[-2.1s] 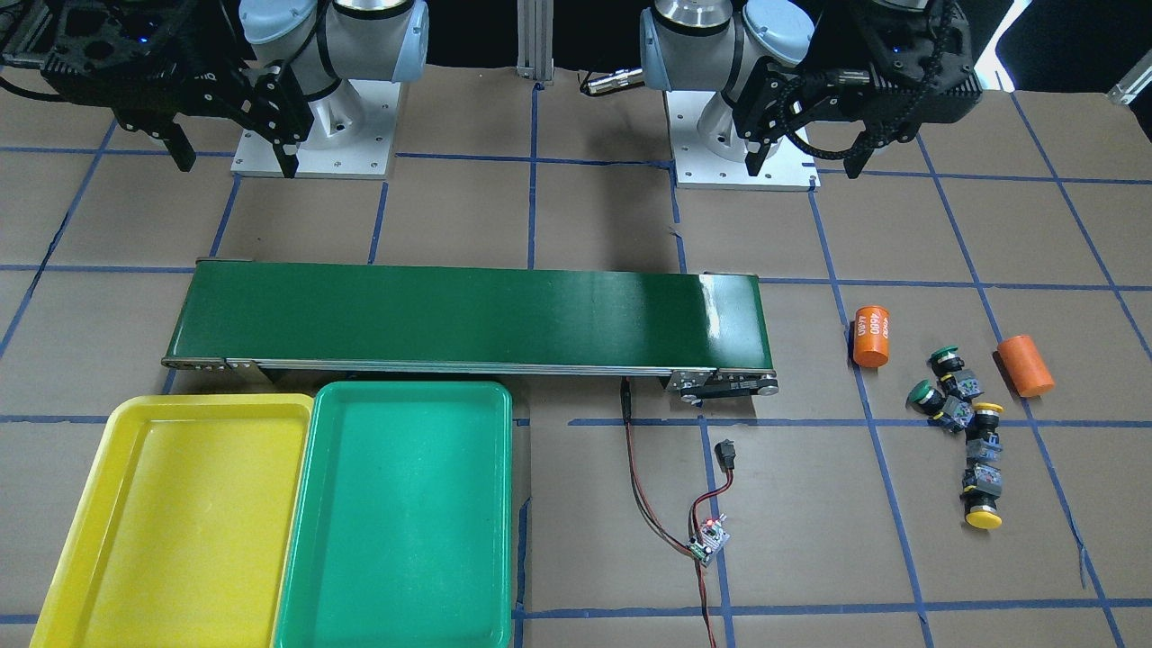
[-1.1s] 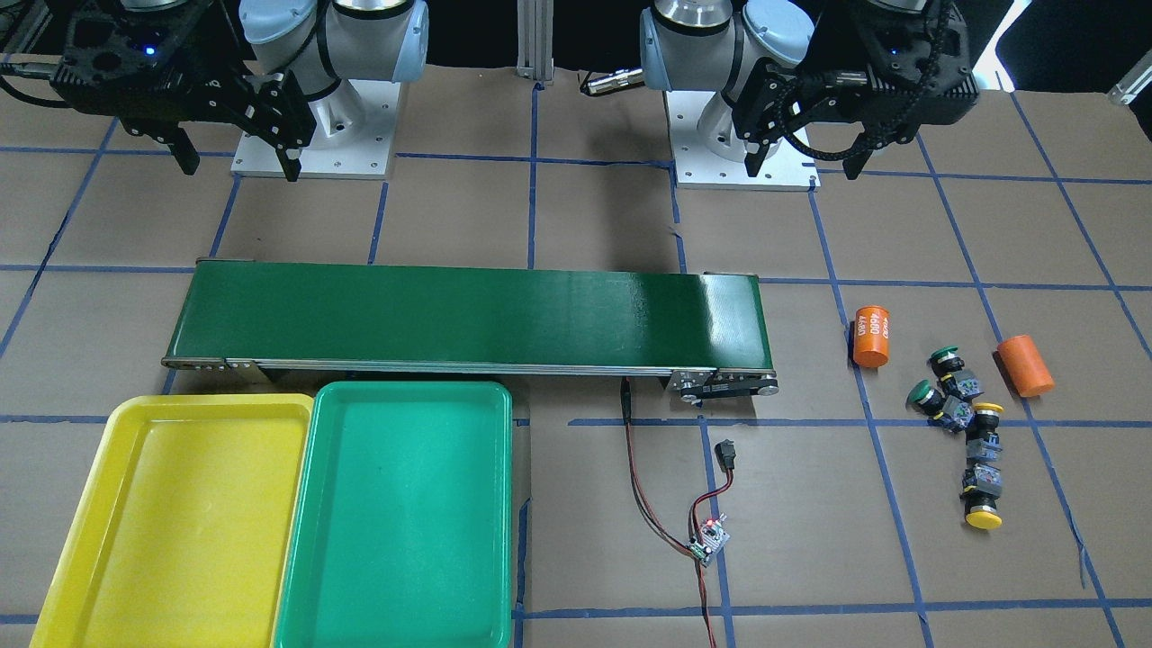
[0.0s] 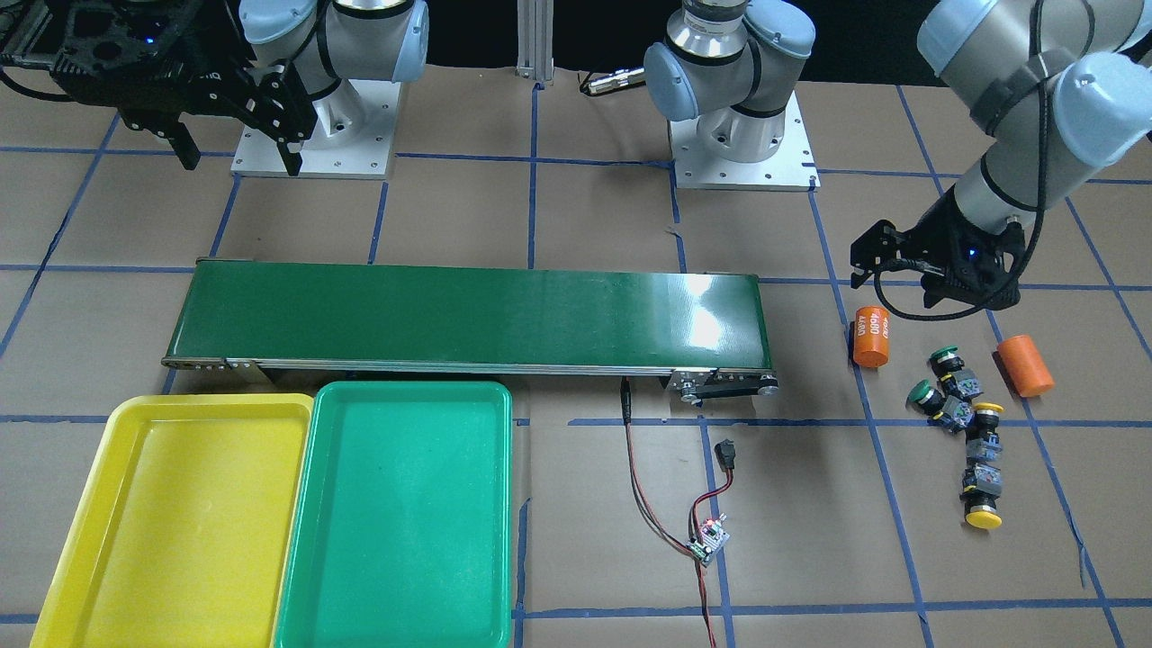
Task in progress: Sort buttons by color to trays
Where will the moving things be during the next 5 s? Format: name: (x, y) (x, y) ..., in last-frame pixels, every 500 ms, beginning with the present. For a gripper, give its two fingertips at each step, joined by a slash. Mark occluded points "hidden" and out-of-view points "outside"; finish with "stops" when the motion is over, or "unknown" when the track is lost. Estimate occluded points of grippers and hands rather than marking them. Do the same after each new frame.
orange cylinder with white lettering: (871, 335) (871, 335) (870, 335) (869, 337) (806, 319) (743, 303) (714, 304) (701, 306) (689, 307) (677, 308) (665, 308)
robot's left gripper: (918, 302)/(852, 283) (906, 329)/(851, 308) (890, 340)/(838, 320) (873, 341)/(846, 328) (835, 332)/(809, 309) (757, 317)/(739, 289) (727, 317)/(708, 288) (761, 323)/(720, 274) (938, 307)/(880, 275) (1054, 323)/(994, 318) (1071, 358)/(1015, 360)

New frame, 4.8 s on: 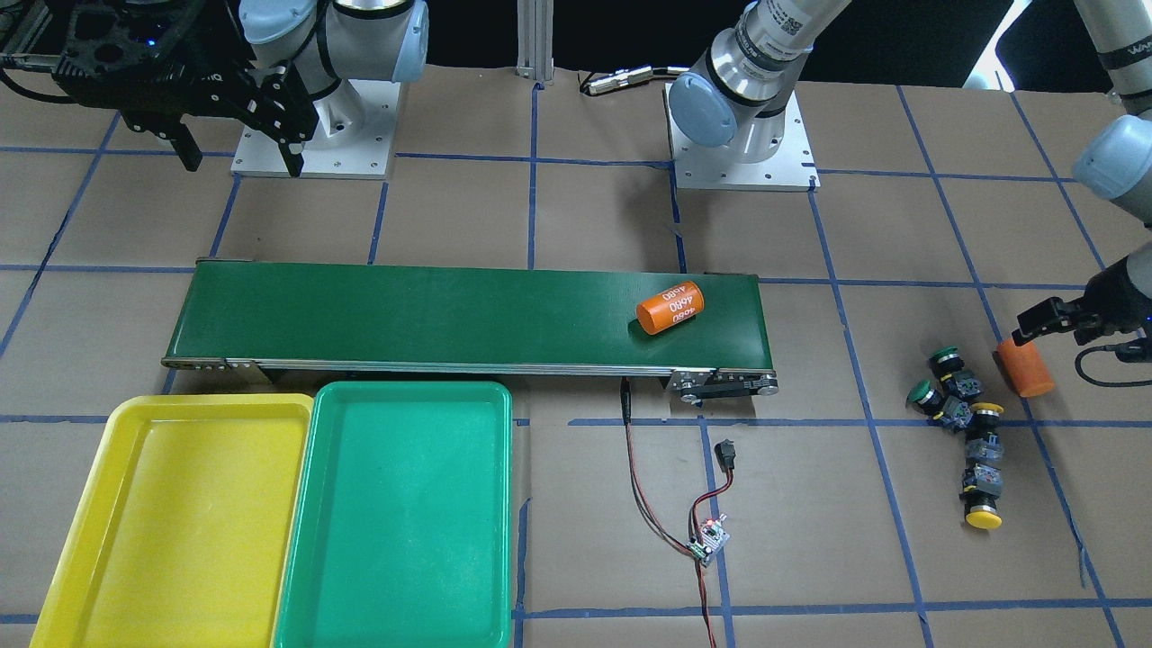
orange cylinder with white lettering: (670, 308) (657, 308) (645, 308) (633, 308) (620, 308) (608, 308) (595, 307) (583, 307) (570, 306) (557, 306) (544, 306)
plain orange cylinder: (1024, 365) (1026, 365) (1027, 365) (966, 350) (890, 330) (814, 310) (768, 308) (731, 311) (694, 313) (682, 313) (670, 313)
robot's left gripper: (1071, 343)/(1014, 344) (1064, 372)/(1009, 373) (1046, 379)/(1004, 377) (1054, 353)/(1023, 349) (973, 336)/(942, 318) (837, 323)/(812, 295) (750, 315)/(730, 287) (720, 334)/(696, 299) (789, 335)/(743, 287) (945, 329)/(887, 301) (985, 350)/(929, 338)

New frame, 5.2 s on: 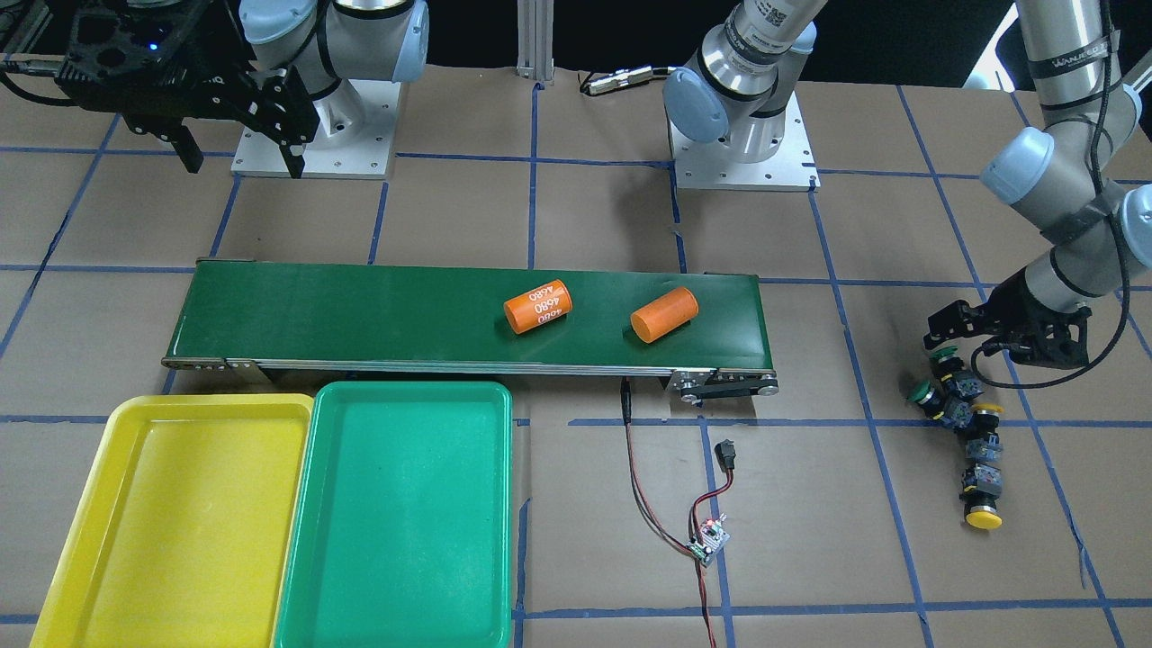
orange cylinder with white lettering: (538, 306) (525, 306) (512, 306) (499, 306) (486, 306) (474, 305) (462, 304) (450, 304) (437, 304) (424, 304) (411, 304)
plain orange cylinder: (664, 313) (651, 313) (638, 313) (626, 313) (613, 313) (601, 313) (590, 313) (578, 313) (565, 313) (552, 313) (540, 312)
green push button: (954, 373) (957, 373) (961, 373) (886, 352) (793, 325) (728, 312) (698, 308) (682, 306) (671, 306) (658, 306) (646, 306)
robot's left gripper: (978, 352)/(925, 345) (975, 367)/(924, 362) (961, 369)/(942, 367) (944, 327)/(923, 325) (818, 312)/(796, 311) (728, 296)/(706, 294) (729, 299)/(686, 293) (839, 314)/(778, 318) (958, 357)/(905, 368) (998, 392)/(950, 410) (977, 392)/(932, 412)

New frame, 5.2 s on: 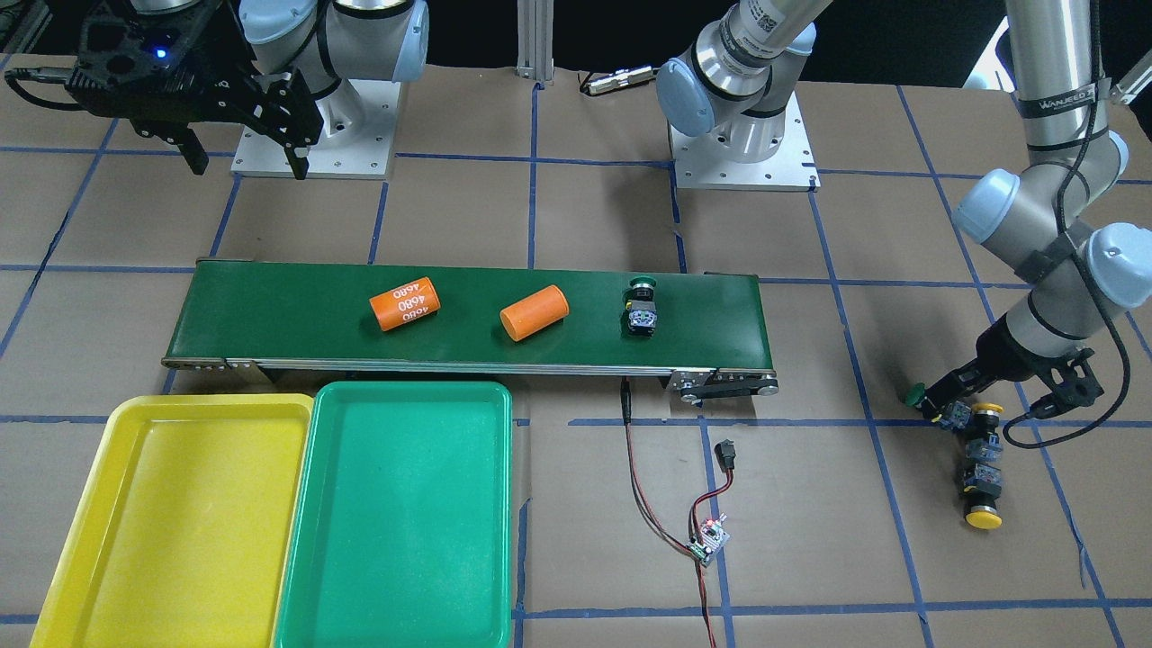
orange cylinder with white lettering: (405, 304) (393, 303) (380, 303) (368, 302) (356, 302) (345, 302) (332, 302) (319, 302) (305, 303) (292, 304) (279, 307)
plain orange cylinder: (535, 311) (522, 311) (510, 311) (498, 311) (486, 311) (474, 311) (461, 311) (448, 311) (436, 311) (424, 310) (410, 310)
green push button: (641, 306) (629, 306) (618, 306) (607, 305) (595, 305) (584, 304) (572, 304) (560, 304) (547, 303) (534, 302) (520, 302)
green push button: (936, 407) (938, 404) (941, 402) (882, 370) (809, 330) (736, 291) (706, 294) (688, 308) (675, 309) (663, 308) (650, 308)
robot's left gripper: (970, 390)/(926, 410) (958, 392)/(919, 414) (945, 402)/(923, 415) (938, 396)/(918, 407) (885, 342)/(860, 349) (754, 285)/(724, 282) (705, 289)/(676, 283) (702, 309)/(672, 300) (762, 313)/(697, 299) (913, 346)/(847, 339) (1019, 429)/(952, 414)

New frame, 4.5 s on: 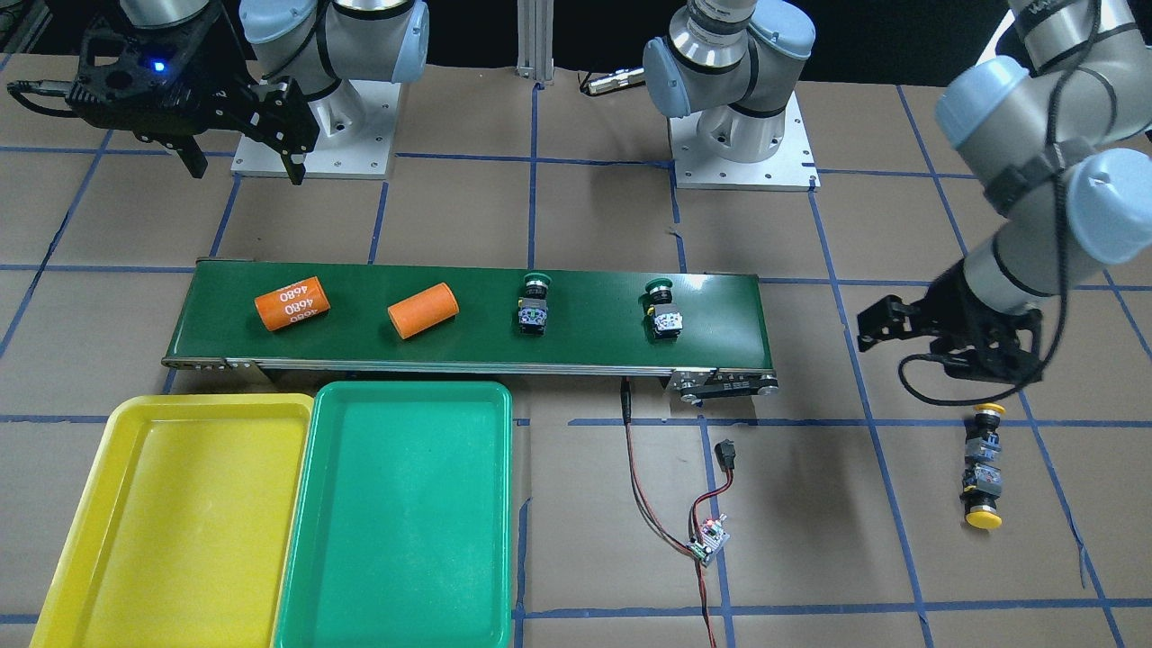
orange cylinder with white lettering: (292, 304) (278, 307) (265, 310) (251, 311) (236, 311) (221, 311) (208, 313) (195, 316) (183, 319) (158, 330) (132, 343)
plain orange cylinder: (423, 310) (409, 310) (395, 310) (381, 309) (366, 309) (351, 308) (337, 308) (323, 308) (309, 308) (294, 307) (279, 306)
green push button: (533, 302) (520, 302) (507, 302) (493, 302) (479, 302) (464, 302) (450, 302) (436, 301) (422, 301) (409, 301) (396, 300)
green push button: (662, 308) (649, 308) (636, 308) (623, 308) (609, 308) (595, 308) (582, 307) (569, 307) (556, 306) (542, 306) (528, 306)
yellow push button: (983, 434) (983, 434) (983, 434) (940, 413) (861, 374) (781, 334) (725, 314) (691, 311) (658, 308) (644, 308) (630, 308)
robot's left gripper: (922, 351)/(856, 344) (1021, 432)/(954, 417) (1015, 457)/(952, 439) (990, 444)/(950, 432) (945, 407)/(924, 400) (815, 343)/(793, 340) (705, 306)/(684, 304) (695, 311)/(665, 307) (757, 327)/(691, 323) (911, 372)/(846, 368) (1035, 475)/(963, 455)

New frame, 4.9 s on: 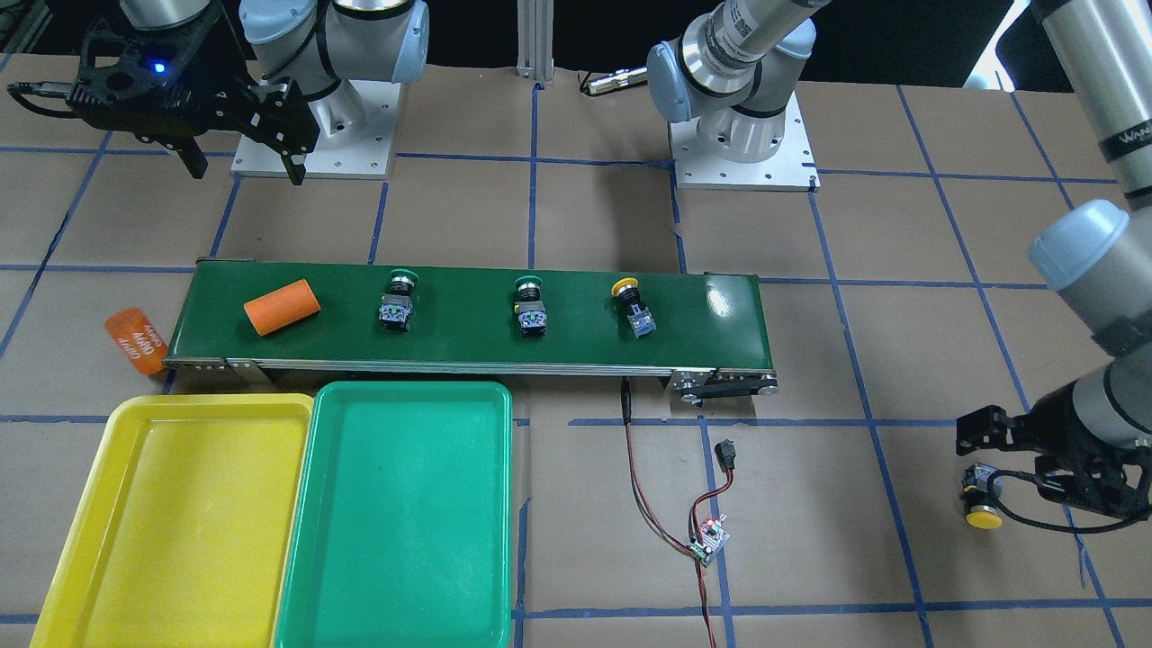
orange cylinder with white lettering: (137, 340) (99, 366) (65, 390) stops
plain orange cylinder: (281, 306) (269, 306) (256, 306) (242, 306) (229, 306) (216, 307) (207, 308) hidden hidden (139, 315) (86, 327)
green push button: (398, 301) (385, 300) (372, 299) (358, 300) (345, 300) (336, 301) (334, 318) (338, 383) (349, 425) (359, 437) (365, 437)
green push button: (529, 306) (517, 306) (505, 306) (492, 305) (480, 305) (468, 304) (456, 304) (444, 304) (432, 304) (421, 304) (409, 303)
yellow push button: (632, 308) (620, 307) (607, 306) (596, 306) (584, 306) (572, 306) (561, 306) (549, 306) (538, 306) (527, 306) (516, 305)
yellow push button: (981, 497) (981, 497) (980, 495) (963, 471) (946, 446) (895, 403) (791, 336) (728, 308) (693, 306) (678, 314) (661, 317)
robot's left gripper: (1028, 464)/(955, 447) (1024, 516)/(957, 488) (996, 517)/(934, 489) (981, 491)/(941, 475) (977, 465)/(947, 453) (898, 403)/(867, 394) (776, 319)/(745, 314) (709, 286)/(680, 284) (691, 295)/(662, 294) (684, 309)/(650, 306) (717, 302)/(650, 295)
robot's right gripper: (297, 181)/(207, 173) (299, 182)/(208, 175) (340, 227)/(263, 221) (371, 264)/(301, 262) (377, 291)/(309, 290) (370, 299)/(316, 297) (348, 303)/(320, 301) (350, 359)/(320, 358) (366, 420)/(334, 420) (377, 415)/(314, 416) (346, 353)/(266, 362)

